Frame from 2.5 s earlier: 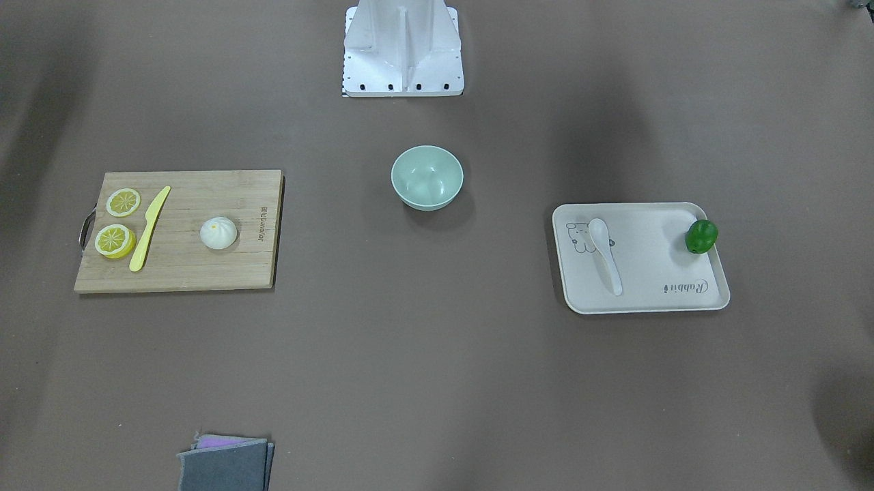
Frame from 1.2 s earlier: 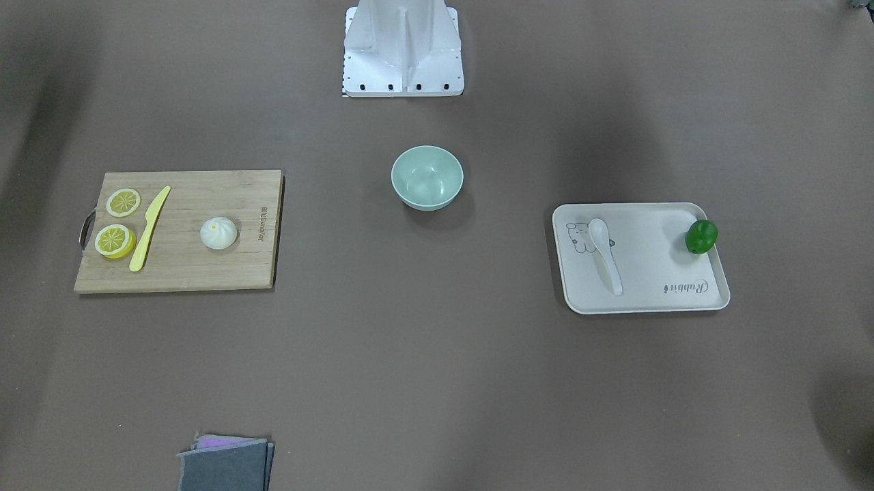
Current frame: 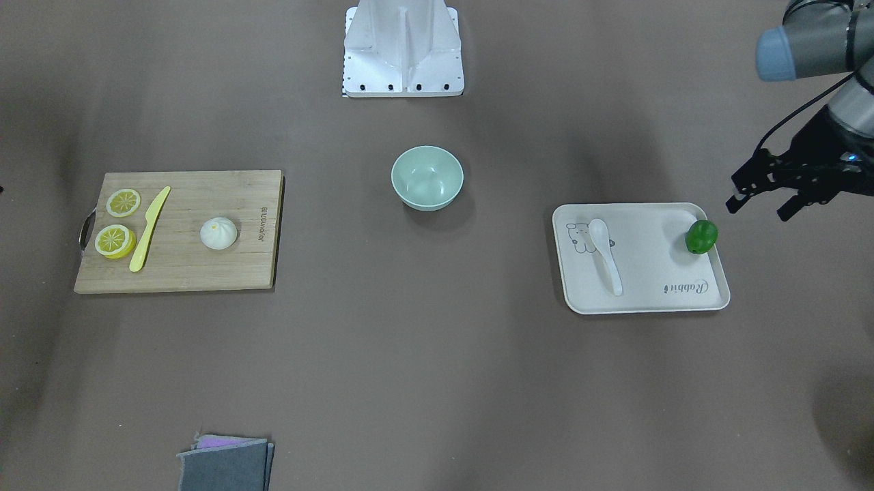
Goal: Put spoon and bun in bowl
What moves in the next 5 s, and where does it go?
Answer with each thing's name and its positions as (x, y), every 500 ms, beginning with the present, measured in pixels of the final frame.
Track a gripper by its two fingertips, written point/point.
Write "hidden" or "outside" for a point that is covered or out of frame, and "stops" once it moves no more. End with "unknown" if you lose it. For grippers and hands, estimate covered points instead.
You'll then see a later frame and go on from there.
robot's left gripper: (778, 217)/(730, 211) (698, 244)/(651, 243) (655, 264)/(618, 265) (631, 268)/(606, 269) (626, 268)/(604, 269) (618, 270)/(612, 270) (601, 259)/(600, 259) (596, 253)/(592, 253) (623, 251)/(585, 252) (621, 255)/(584, 255) (616, 256)/(584, 256)
robot's right gripper: (0, 198)/outside (131, 227)/(77, 225) (171, 227)/(118, 224) stops

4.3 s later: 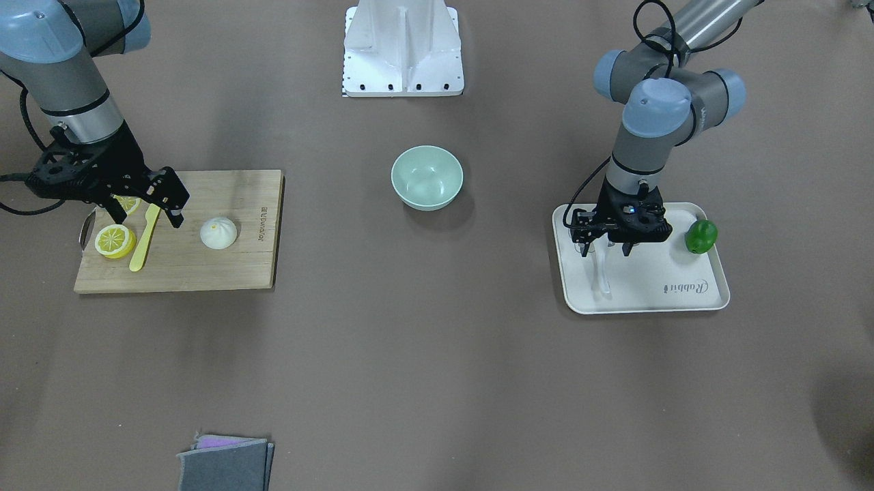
white spoon: (601, 258) (600, 258) (599, 258) (598, 258) (599, 258) (595, 256) (584, 247) (546, 218) (503, 202) (460, 185) (434, 188)
robot's left gripper: (624, 253)/(585, 254) (617, 256)/(583, 256) (615, 256)/(585, 256) (601, 254)/(575, 253) (600, 250)/(575, 248) (599, 250)/(584, 249) (587, 235)/(572, 233) (526, 205)/(511, 204) (456, 174)/(442, 172) (445, 173)/(431, 172) (452, 170)/(421, 168)

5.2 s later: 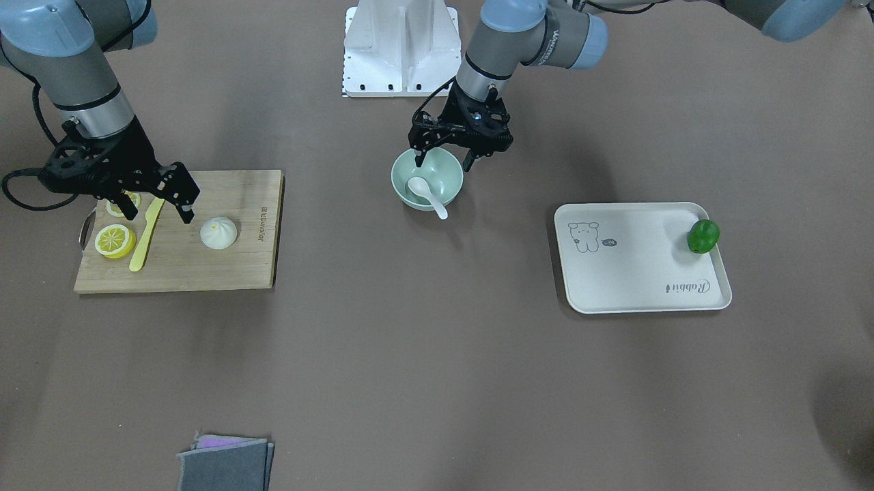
white bun: (218, 233) (218, 233) (221, 233) (229, 231) (237, 230) (269, 219) (346, 191) (393, 185) (438, 179) stops
robot's left gripper: (464, 172)/(420, 167) (527, 193)/(479, 187) (590, 212)/(541, 205) (595, 214)/(545, 206) (594, 214)/(544, 206) (592, 214)/(542, 206) (590, 213)/(540, 206) (587, 213)/(538, 206) (584, 217)/(535, 210) (608, 220)/(557, 212) (743, 216)/(680, 205)
robot's right gripper: (189, 221)/(136, 218) (209, 220)/(157, 217) (232, 221)/(186, 216) (225, 232)/(196, 228) (228, 230)/(216, 229) (264, 219)/(256, 218) (357, 176)/(350, 176) (419, 147)/(414, 148) (446, 142)/(419, 146) (430, 161)/(378, 167) (247, 241)/(184, 250)

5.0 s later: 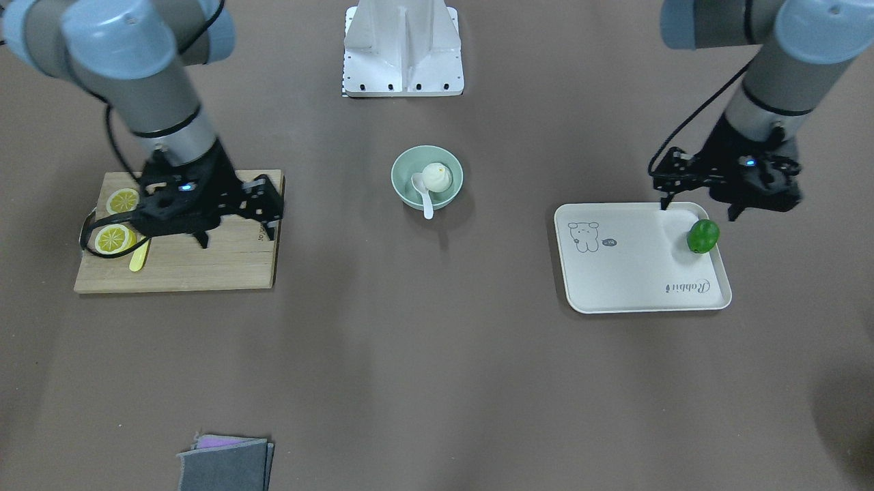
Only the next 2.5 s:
robot's left gripper: (726, 218)/(664, 207) outside/(848, 174) outside outside outside outside
robot's right gripper: (270, 236)/(208, 244) outside outside outside outside outside

